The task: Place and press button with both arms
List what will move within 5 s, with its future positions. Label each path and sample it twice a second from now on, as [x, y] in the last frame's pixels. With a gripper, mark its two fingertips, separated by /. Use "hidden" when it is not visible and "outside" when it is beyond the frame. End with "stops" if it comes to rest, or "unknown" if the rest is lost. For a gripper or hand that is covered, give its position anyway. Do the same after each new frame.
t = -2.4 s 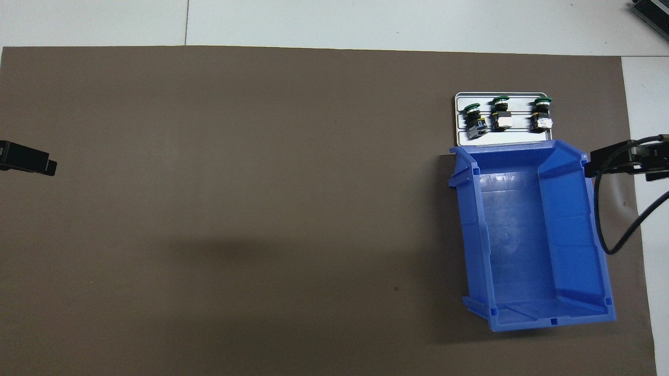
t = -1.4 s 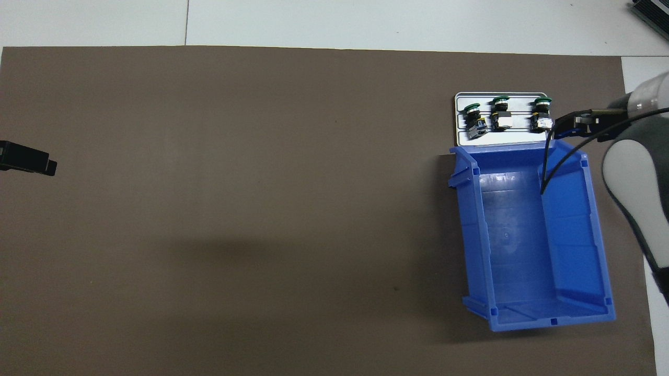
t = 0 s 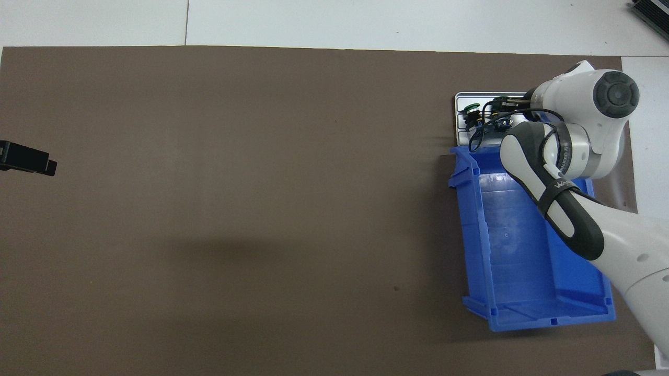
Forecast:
green push button: [502, 113] [502, 113] [502, 113] [505, 110] hidden hidden hidden hidden hidden [321, 171] [321, 171]
robot's left gripper: [44, 166]/outside [44, 166]/outside [44, 166]/outside [44, 166]/outside [44, 166]/outside [44, 166]/outside [44, 166]/outside [44, 166]/outside [44, 166]/outside [45, 166]/outside [73, 166]/[20, 149]
robot's right gripper: [523, 111]/[496, 110] [514, 117]/[490, 114] [512, 121]/[488, 119] [511, 117]/[496, 116] [517, 101]/[500, 98] [433, 113]/[419, 101] [347, 153]/[339, 138] [319, 168]/[316, 152] [316, 181]/[313, 164] [358, 155]/[351, 115] [499, 147]/[462, 106]

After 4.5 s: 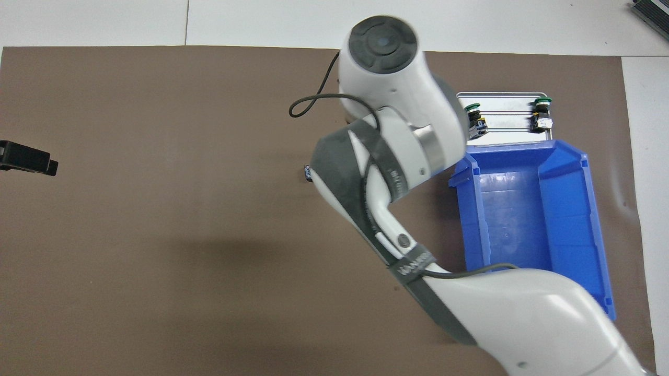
robot's left gripper: [46, 166]/outside [80, 167]/[28, 147] [151, 175]/[122, 135] [219, 184]/[208, 142] [257, 175]/[249, 139] [305, 184]/[296, 153] [322, 184]/[312, 154] [332, 179]/[322, 153] [333, 176]/[324, 151] [332, 176]/[324, 155] [331, 169]/[326, 158]
robot's right gripper: [371, 153]/[362, 112] [514, 146]/[475, 106] [605, 139]/[553, 113] [573, 149]/[526, 136] [572, 182]/[524, 175] [595, 185]/[542, 181] stops

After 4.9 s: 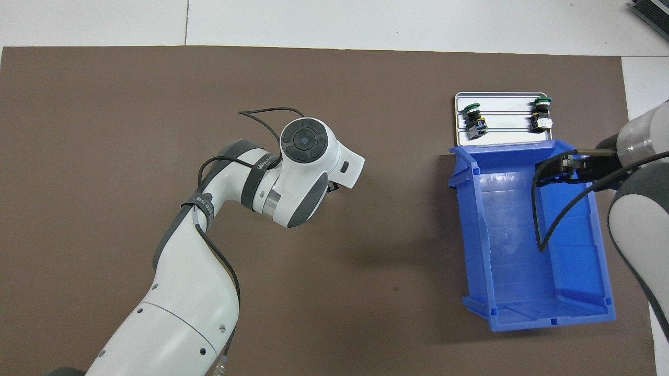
green push button: hidden hidden [259, 145] [233, 136] [217, 137] [220, 146] [246, 162] [270, 179] [274, 193] [274, 204] [274, 209]
robot's left gripper: [331, 170]/[326, 158] [326, 158]/[321, 146] [281, 141]/[275, 128] [235, 136]/[229, 124] [219, 141]/[213, 129] [235, 152]/[228, 140] [266, 163]/[258, 152] [278, 180]/[270, 169] [284, 192]/[277, 181] [281, 202]/[273, 190] [281, 212]/[262, 184]

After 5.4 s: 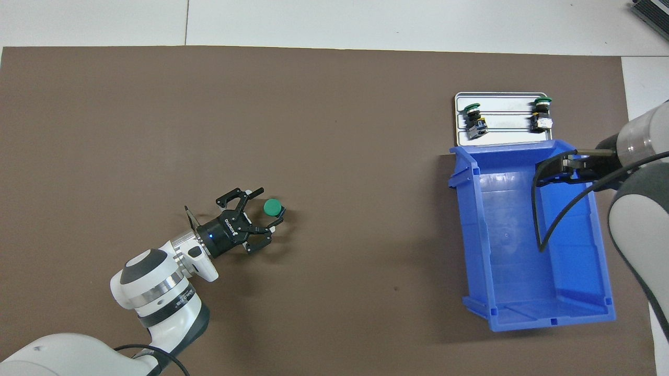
robot's left gripper: [281, 216]/[262, 189] [255, 223]/[241, 194] [227, 225]/[215, 197] [202, 216]/[192, 191] [216, 207]/[199, 187] [238, 198]/[228, 191] [243, 188]/[243, 188] [256, 193]/[256, 193] [272, 203]/[272, 203] [272, 202]/[272, 201] [246, 186]/[236, 182]

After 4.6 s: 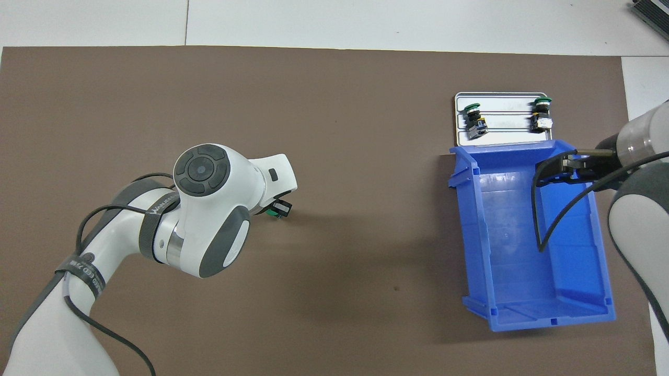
robot's left gripper: [271, 200]/[271, 200] [235, 187]/[216, 181] [154, 188]/[110, 183] [69, 167]/[12, 158] [43, 167]/outside [48, 182]/outside [46, 183]/outside stops

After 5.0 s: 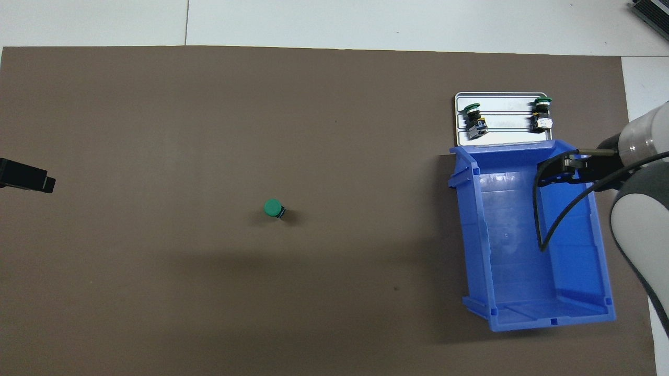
robot's right gripper: [598, 186]/[544, 181] [597, 180]/[545, 175] [476, 161]/[428, 157] [347, 179]/[308, 171] [304, 197]/[273, 185] [291, 190]/[260, 177] [290, 190]/[259, 180] [293, 199]/[264, 190] [292, 204]/[263, 195] stops

